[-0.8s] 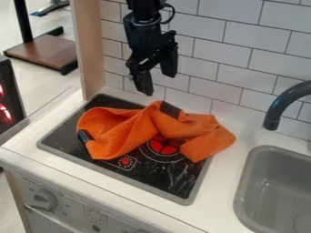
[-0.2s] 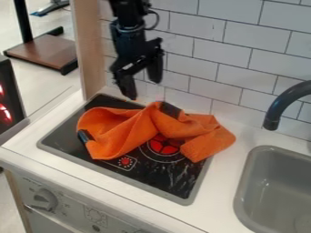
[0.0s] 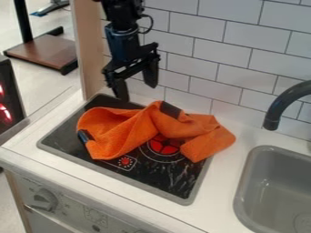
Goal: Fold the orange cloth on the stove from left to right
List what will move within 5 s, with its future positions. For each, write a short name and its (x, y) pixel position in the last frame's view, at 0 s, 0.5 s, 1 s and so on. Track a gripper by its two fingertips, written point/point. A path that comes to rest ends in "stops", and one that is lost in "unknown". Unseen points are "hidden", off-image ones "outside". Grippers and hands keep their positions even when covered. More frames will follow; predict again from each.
orange cloth: (154, 130) (154, 130) (154, 130) (154, 130) (153, 131) (153, 131) (154, 129) (162, 125) (174, 122) (183, 124) (190, 128)
black robot gripper: (125, 102)/(153, 88) (76, 109)/(110, 99) (55, 121)/(91, 112) (56, 141)/(91, 134) (65, 149)/(95, 142) (75, 148)/(93, 143) (81, 140)/(90, 136) (89, 113)/(97, 108) (118, 87)/(126, 83) (164, 96)/(172, 93) (190, 129)/(198, 125)

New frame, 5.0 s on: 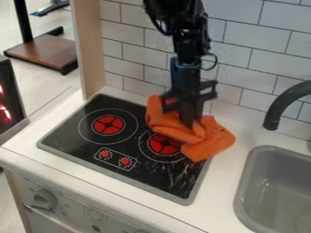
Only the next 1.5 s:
black robot gripper: (190, 129)/(198, 125) (190, 135)/(201, 129) (189, 126)/(208, 114) (189, 118)/(214, 100)

